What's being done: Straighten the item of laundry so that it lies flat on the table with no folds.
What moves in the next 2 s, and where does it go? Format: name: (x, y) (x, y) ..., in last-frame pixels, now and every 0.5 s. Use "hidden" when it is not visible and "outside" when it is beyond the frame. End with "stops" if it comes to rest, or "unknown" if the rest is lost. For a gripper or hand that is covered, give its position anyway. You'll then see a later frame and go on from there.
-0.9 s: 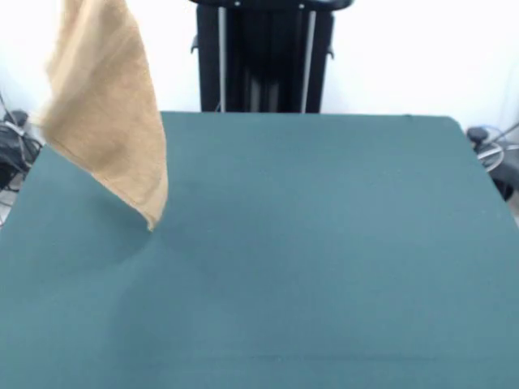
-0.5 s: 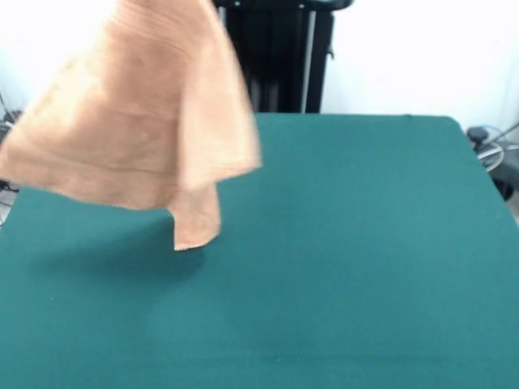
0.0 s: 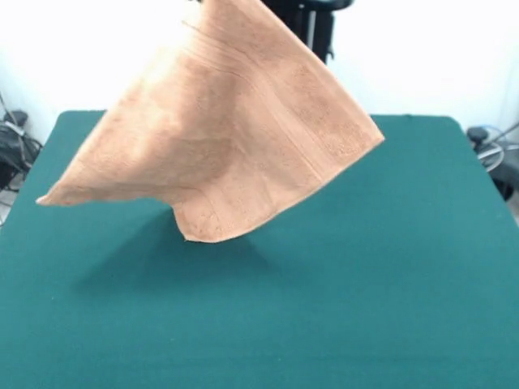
orange towel: (223, 126) (225, 131) (220, 130) (183, 113) (129, 93)

